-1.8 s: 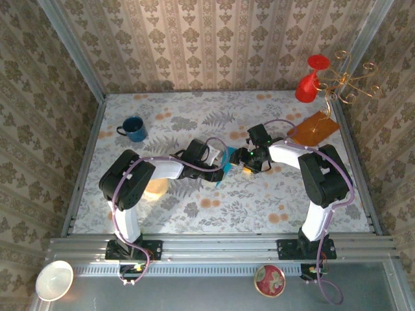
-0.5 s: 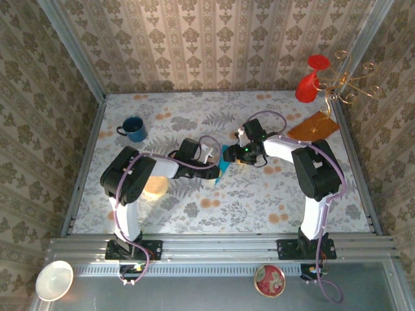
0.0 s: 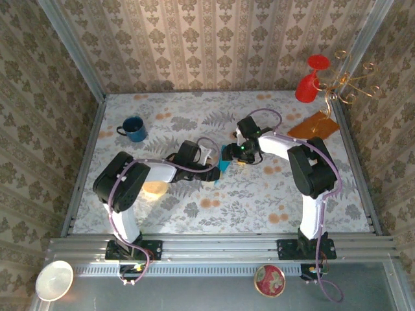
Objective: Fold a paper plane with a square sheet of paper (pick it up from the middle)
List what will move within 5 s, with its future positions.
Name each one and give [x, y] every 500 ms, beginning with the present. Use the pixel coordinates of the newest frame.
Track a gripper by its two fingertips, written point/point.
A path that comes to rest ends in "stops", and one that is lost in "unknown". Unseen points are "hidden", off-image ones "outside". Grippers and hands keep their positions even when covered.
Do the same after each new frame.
robot's right gripper: [225, 160]/[239, 161] [226, 159]/[239, 161] [226, 159]/[239, 161] [227, 159]/[239, 162] [227, 159]/[239, 162] [227, 160]/[239, 162] [227, 160]/[239, 162] [227, 159]/[239, 161] [233, 152]/[243, 155] [223, 157]/[227, 158] [225, 160]/[228, 161]

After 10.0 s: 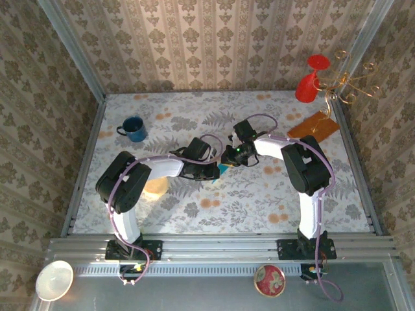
robot's left gripper: [218, 177]/[219, 176] [217, 178]/[218, 178] [216, 179]/[216, 179] [204, 189]/[204, 189] [212, 176]/[213, 176] stops

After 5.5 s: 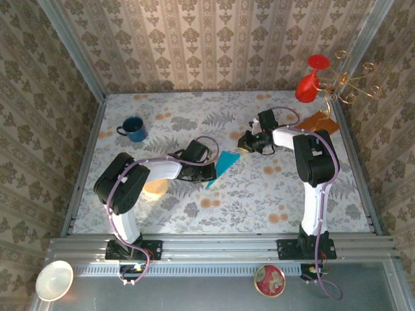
robot's left gripper: [214, 178]/[215, 178] [215, 178]/[215, 178] [215, 178]/[215, 178] [215, 177]/[215, 177] [215, 177]/[215, 177] [214, 178]/[215, 178] [220, 172]/[221, 172] [217, 177]/[218, 177] [206, 196]/[207, 196] [188, 173]/[195, 172] [170, 173]/[187, 167]
robot's right gripper: [238, 147]/[240, 147] [230, 155]/[230, 155] [223, 171]/[223, 172] [239, 149]/[240, 149] [228, 158]/[228, 158] [223, 167]/[223, 167] [223, 167]/[223, 167] [222, 167]/[223, 167] [222, 166]/[223, 166] [219, 158]/[228, 160] [215, 161]/[229, 163]

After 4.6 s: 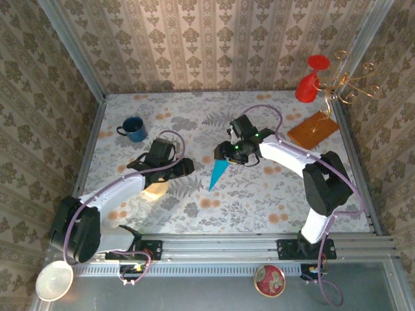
blue folded paper plane: [220, 167] [219, 167] [219, 167] [222, 167] [222, 167] [216, 164] [213, 167] [209, 169] stops
robot's left gripper: [182, 170]/[192, 167] [168, 173]/[185, 168] [167, 174]/[183, 168] [167, 174]/[183, 168] [165, 174]/[182, 168] [168, 173]/[185, 167] [178, 168]/[189, 163] [197, 170]/[202, 168] [201, 166]/[202, 166] [197, 169]/[197, 169] [196, 170]/[196, 170]
robot's right gripper: [217, 157]/[229, 160] [215, 162]/[228, 164] [216, 165]/[228, 166] [219, 165]/[228, 166] [223, 164]/[226, 164] [221, 160]/[222, 160] [212, 165]/[212, 166] [214, 167]/[214, 167] [215, 166]/[215, 166] [220, 167]/[220, 167] [221, 168]/[223, 169]

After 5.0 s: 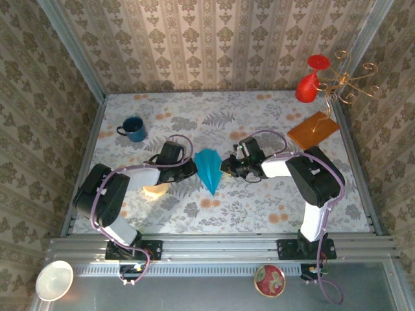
blue folded paper plane: [208, 168] [208, 170] [208, 171] [208, 171] [208, 171] [208, 171] [209, 172] [209, 172] [208, 172] [213, 163] [218, 153]
robot's left gripper: [196, 170]/[196, 170] [198, 168]/[198, 168] [198, 169]/[199, 168] [199, 169]/[199, 169] [199, 169]/[199, 169] [200, 169]/[200, 169] [201, 169]/[201, 169] [201, 169]/[201, 169] [201, 169]/[201, 169] [201, 169]/[201, 169] [188, 166]/[195, 162]
robot's right gripper: [221, 168]/[223, 169] [215, 168]/[220, 170] [214, 173]/[219, 174] [212, 173]/[217, 174] [209, 181]/[215, 182] [205, 181]/[212, 181] [204, 181]/[212, 180] [206, 180]/[212, 179] [207, 186]/[213, 185] [211, 183]/[215, 182] [219, 176]/[221, 175]

